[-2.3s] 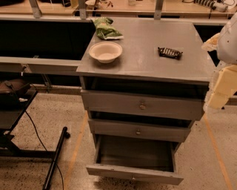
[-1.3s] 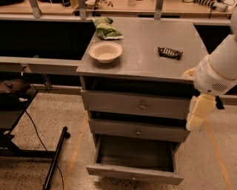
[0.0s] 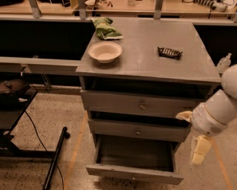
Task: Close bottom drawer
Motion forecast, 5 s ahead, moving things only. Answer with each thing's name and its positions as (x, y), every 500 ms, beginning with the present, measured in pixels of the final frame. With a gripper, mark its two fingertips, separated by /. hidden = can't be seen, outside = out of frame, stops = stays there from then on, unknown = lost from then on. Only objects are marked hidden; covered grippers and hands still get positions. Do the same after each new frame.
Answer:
robot gripper: (177, 117)/(194, 166) (177, 118)/(197, 166) (166, 127)/(185, 174) (154, 138)/(171, 181) (153, 139)/(168, 181) (149, 145)/(165, 188) (147, 157)/(161, 189) (146, 154)/(156, 189) (149, 149)/(152, 189) (151, 152)/(149, 183) (150, 159)/(148, 176)

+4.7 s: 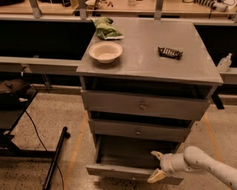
robot gripper: (151, 153)/(149, 181) (150, 162)/(148, 175) (149, 169)/(148, 171) (149, 170)/(149, 172) (150, 173)/(150, 175) (151, 175)/(150, 178) (151, 177)/(151, 179) (151, 181)/(151, 184) (151, 183)/(150, 186) (150, 182)/(149, 185) (148, 180)/(148, 182)

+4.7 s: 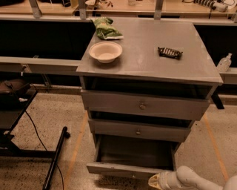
grey wooden drawer: (135, 158) (136, 157) (135, 153) (135, 151) (135, 150) (135, 148) (136, 147) stops
robot gripper: (149, 181)/(149, 184) (148, 179)/(147, 181) (144, 172)/(143, 174) (142, 169)/(141, 171) (139, 166)/(139, 169) (137, 164)/(137, 166) (137, 161)/(137, 163) (139, 159)/(138, 162) (143, 162)/(143, 165) (148, 167)/(147, 169) (148, 166)/(148, 168)

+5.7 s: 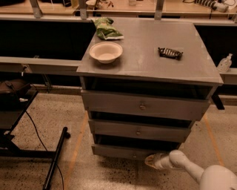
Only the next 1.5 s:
robot gripper: (146, 160)/(145, 162) (144, 157)/(143, 160) (143, 155)/(142, 157) (145, 156)/(144, 159)

